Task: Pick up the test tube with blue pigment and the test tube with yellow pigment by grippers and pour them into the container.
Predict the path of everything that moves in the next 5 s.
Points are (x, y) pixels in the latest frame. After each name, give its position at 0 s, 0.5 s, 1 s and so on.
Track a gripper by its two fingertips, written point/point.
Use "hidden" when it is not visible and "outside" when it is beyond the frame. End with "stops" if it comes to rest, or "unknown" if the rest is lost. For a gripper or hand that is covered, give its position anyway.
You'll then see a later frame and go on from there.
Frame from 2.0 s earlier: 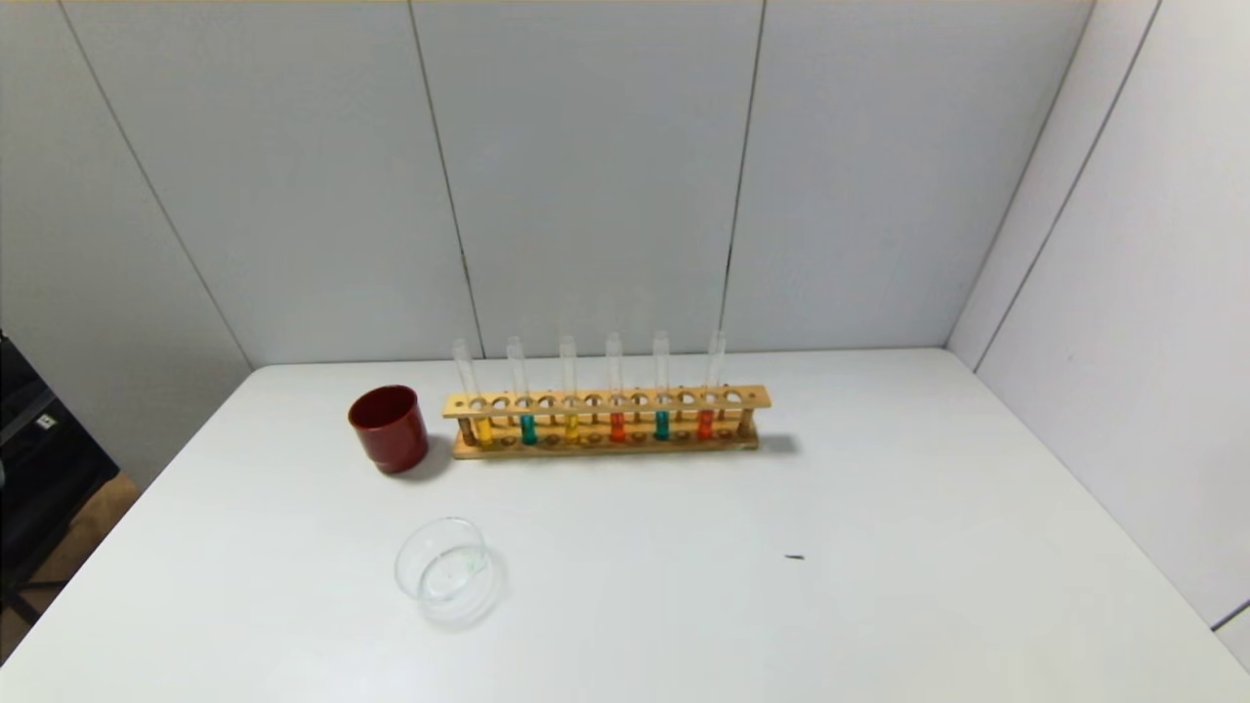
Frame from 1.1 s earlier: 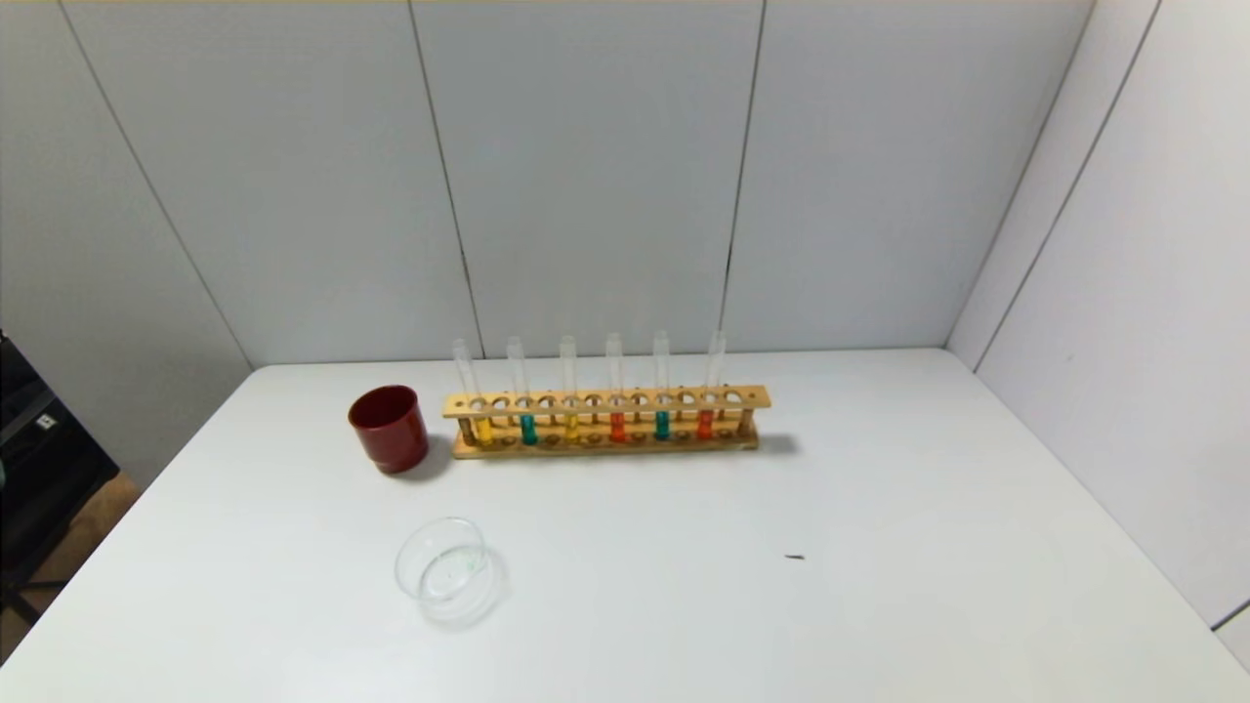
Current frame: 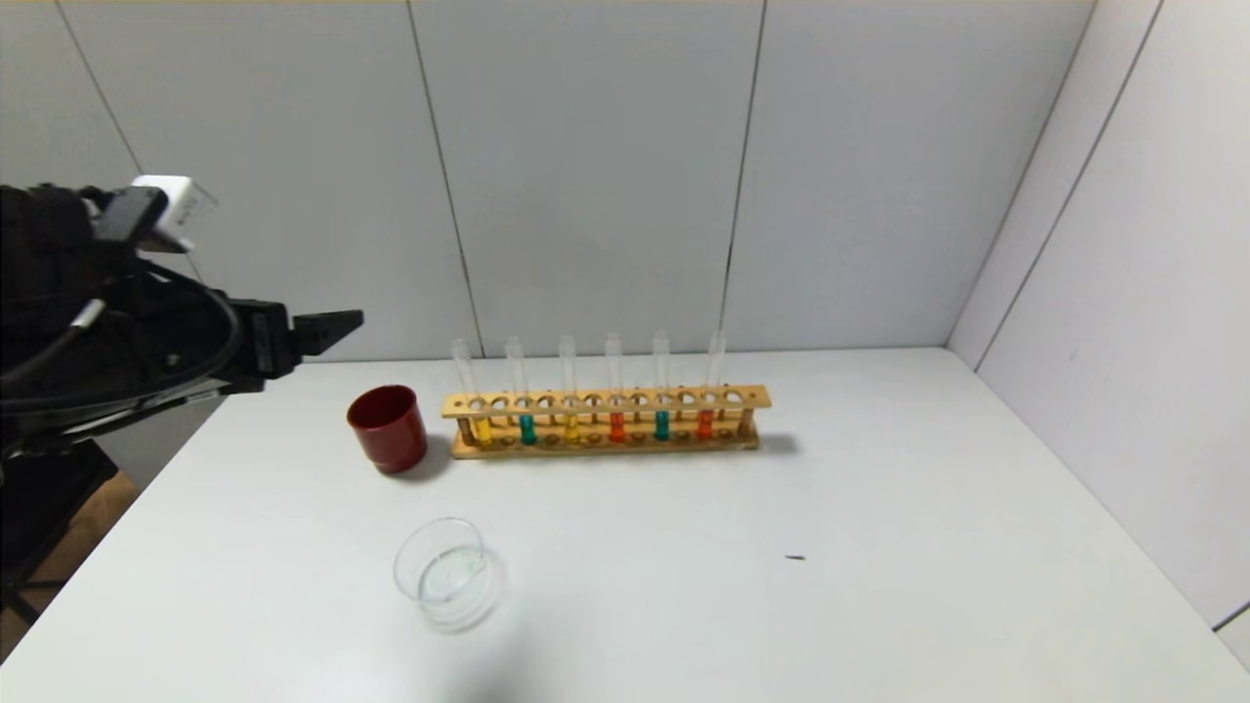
test tube with yellow pigment: (473, 392) (473, 392) (473, 392) (473, 392) (471, 386) (468, 377) (465, 367) (415, 292) (358, 295) (314, 359) hidden
robot's left gripper: (247, 312)/(344, 320) (371, 328)/(445, 331) (408, 349)/(478, 355) (429, 361)/(497, 367) (443, 367)/(503, 373) (470, 366)/(485, 368) (466, 342)/(477, 343) (438, 258)/(450, 261) (372, 247)/(386, 253) (330, 342)/(344, 350) (362, 389)/(370, 404)

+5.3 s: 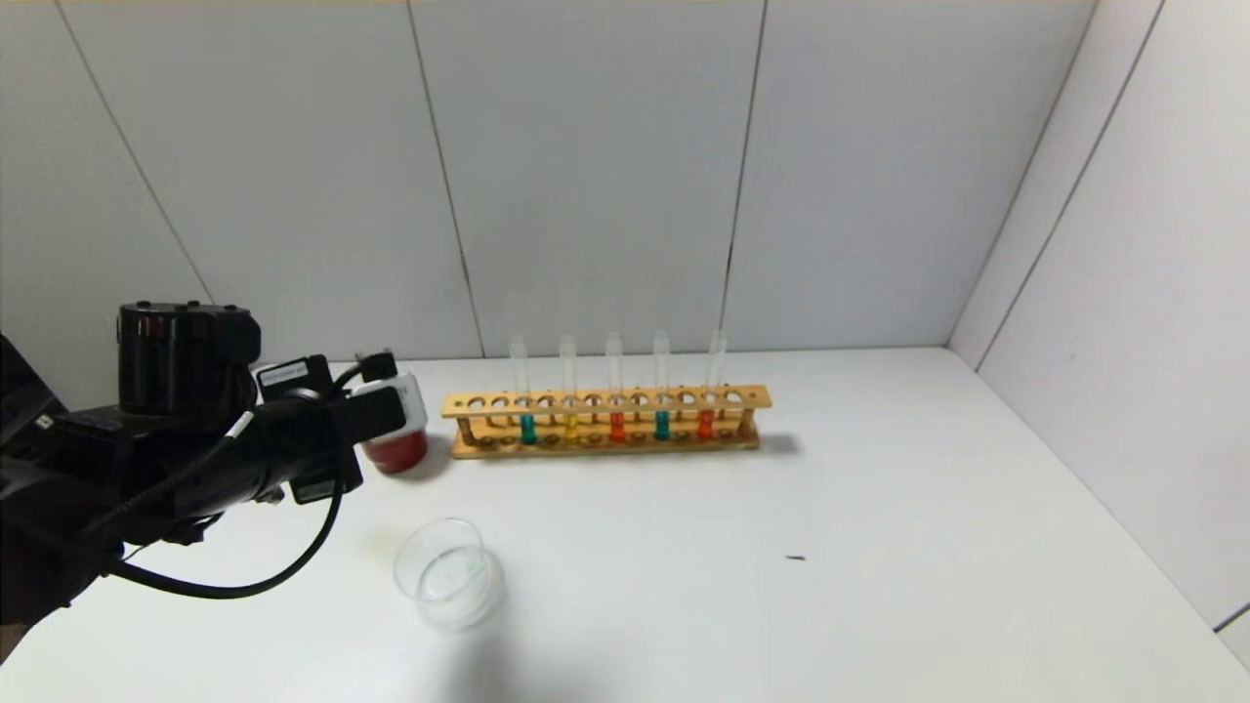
test tube with yellow pigment: hidden hidden (336, 441) (345, 437) (358, 436) (368, 437) (373, 434) (378, 426) (385, 417) (388, 411) hidden
robot's left gripper: (374, 401)/(379, 416) (392, 439)/(392, 454) (373, 452)/(370, 467) (383, 455)/(378, 469) (394, 456)/(388, 469) (405, 455)/(398, 467) (409, 454)/(401, 465) (410, 453)/(402, 463) (418, 445)/(409, 454) stops

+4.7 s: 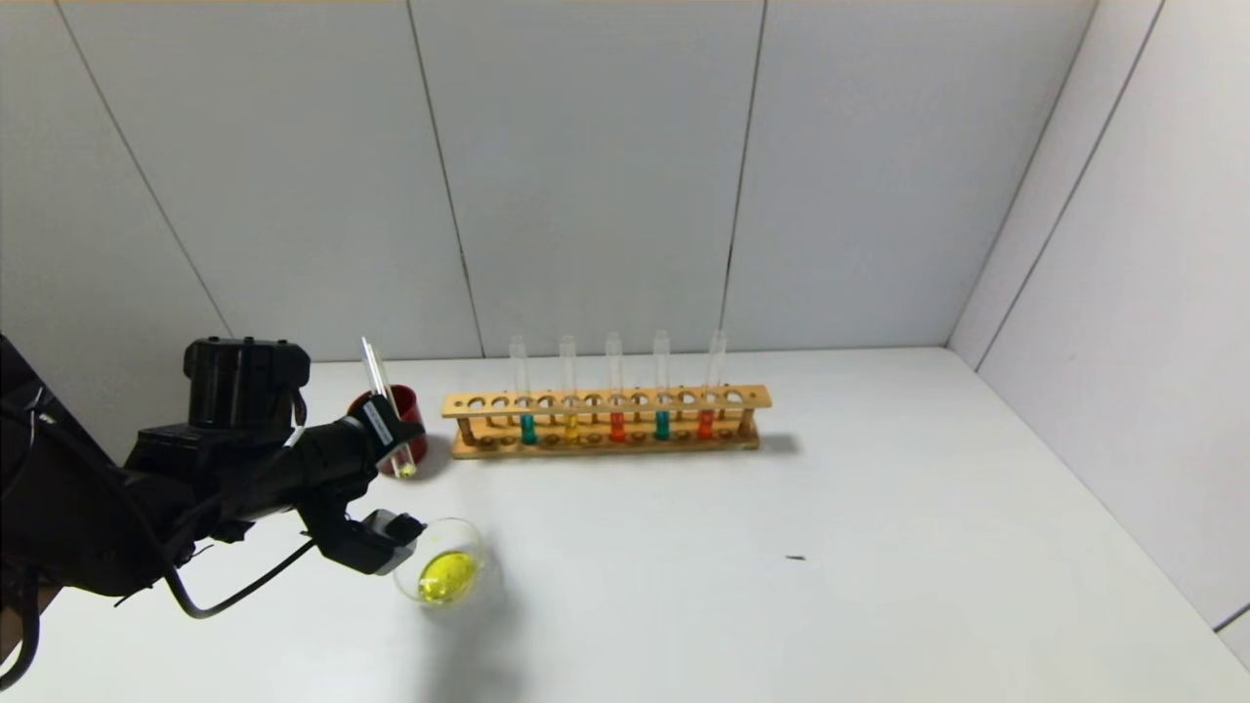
test tube with yellow pigment: (387, 408) hidden hidden (365, 262) (367, 283) (369, 315) (374, 345) (383, 372) (389, 389) stops
robot's left gripper: (418, 437)/(409, 446) (422, 431)/(414, 441) (416, 273)/(424, 287) (365, 218)/(381, 221) (387, 261)/(401, 262) (353, 290)/(367, 290) (368, 315)/(381, 316) (383, 345)/(395, 345) (386, 355)/(406, 356) (361, 358)/(427, 360) (342, 294)/(424, 297)

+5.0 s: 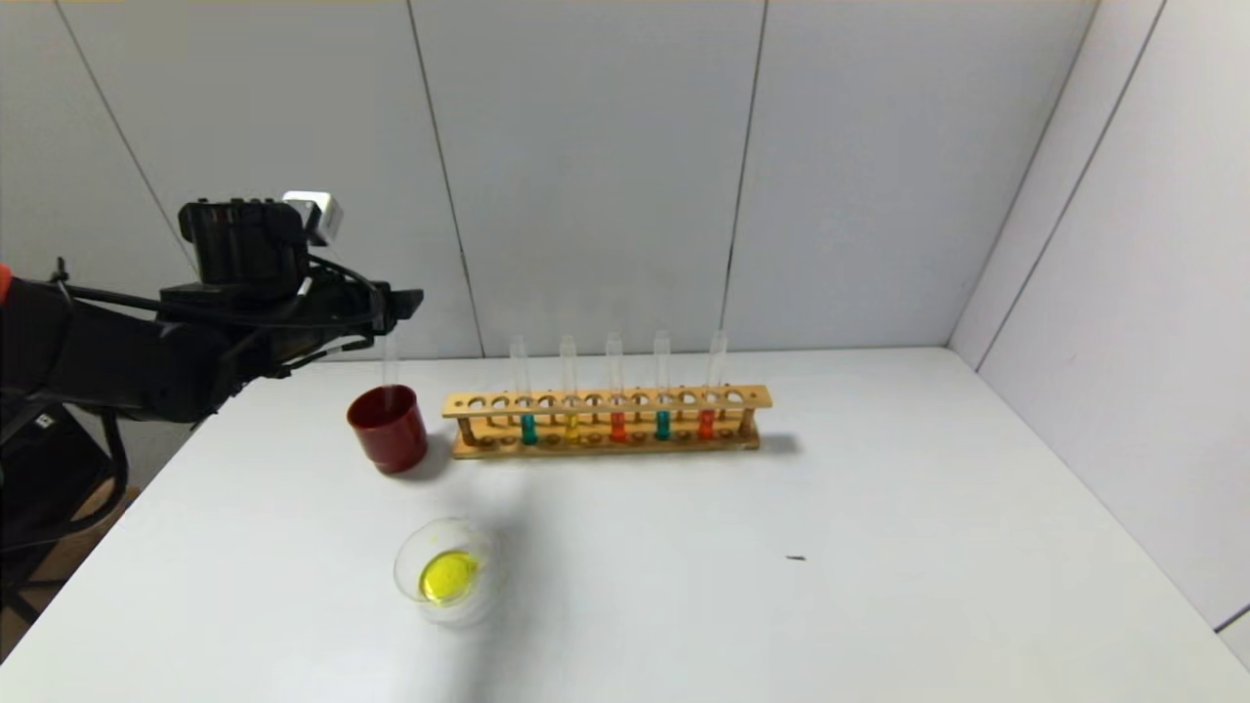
test tube with blue pigment: (522, 391) (522, 391) (522, 391) (522, 391) (522, 391) (519, 386) (506, 341) (478, 285) hidden hidden hidden
robot's left gripper: (342, 294)/(424, 297) (434, 327)/(520, 343) (454, 356)/(535, 372) (470, 365)/(545, 379) (484, 363)/(542, 373) (511, 362)/(523, 364) (503, 324)/(515, 326) (481, 262)/(495, 264) (446, 336)/(457, 347) (440, 421)/(445, 437) (388, 459)/(386, 475)

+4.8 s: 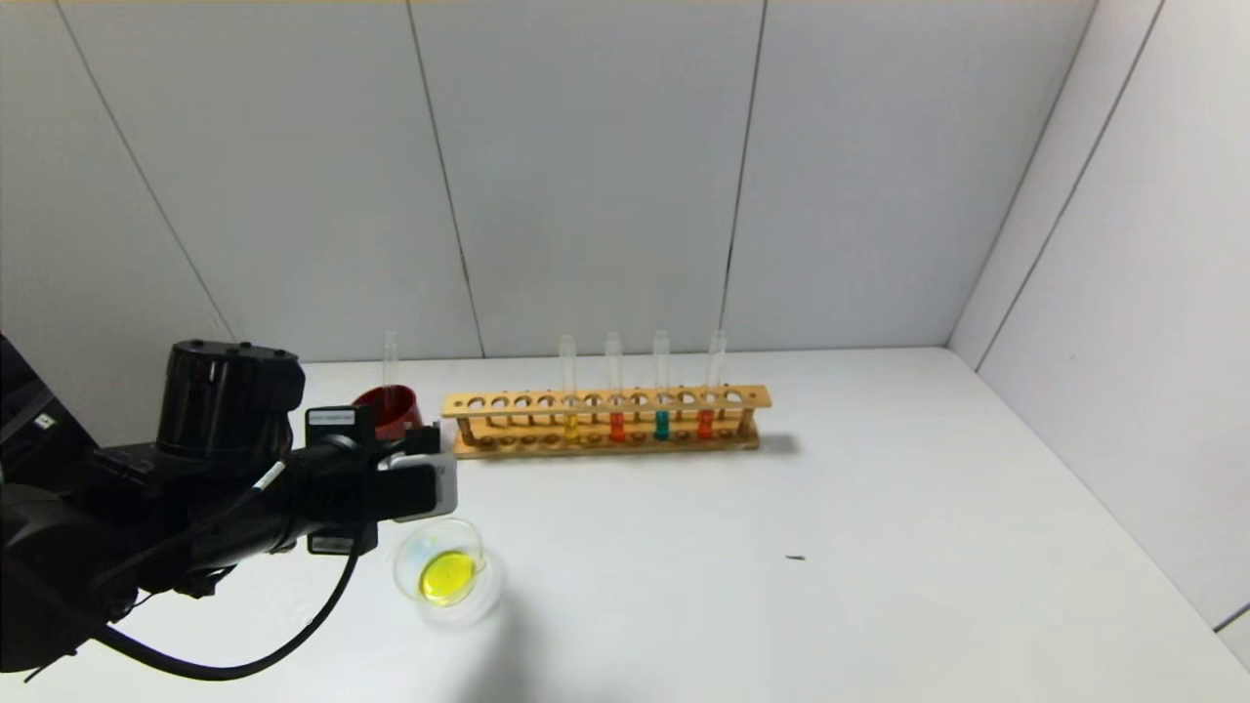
test tube with blue pigment: hidden hidden (359, 447) (364, 433) (362, 431) (366, 423) (369, 418) (368, 411) (372, 402) (369, 408) hidden
robot's left gripper: (408, 454)/(409, 470) (389, 465)/(387, 481) (394, 453)/(391, 468) (397, 443)/(393, 456) (390, 440)/(385, 453) (392, 432)/(386, 445) (395, 429)/(389, 441) (396, 427)/(389, 439) (400, 411)/(394, 422) (399, 417)/(393, 428) (373, 370)/(379, 383)

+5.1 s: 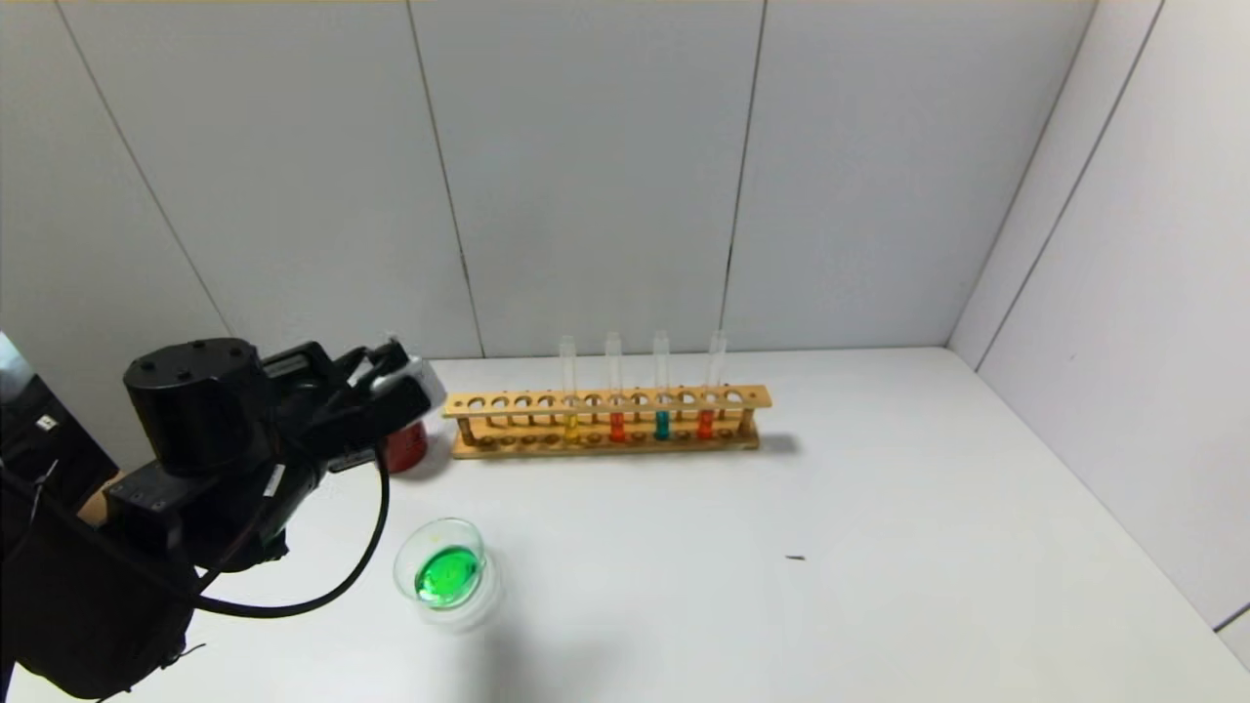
test tube with blue pigment: hidden (326, 351) (336, 316) (347, 344) (361, 371) (366, 377) (371, 384) (395, 392) stops
robot's left gripper: (367, 362)/(375, 374) (316, 335)/(332, 339) (332, 297)/(346, 298) (342, 322)/(355, 322) (356, 349)/(368, 349) (362, 363)/(374, 362) (352, 366)/(387, 365) (333, 367)/(407, 365) (280, 312)/(368, 310) (33, 323)/(174, 322) outside

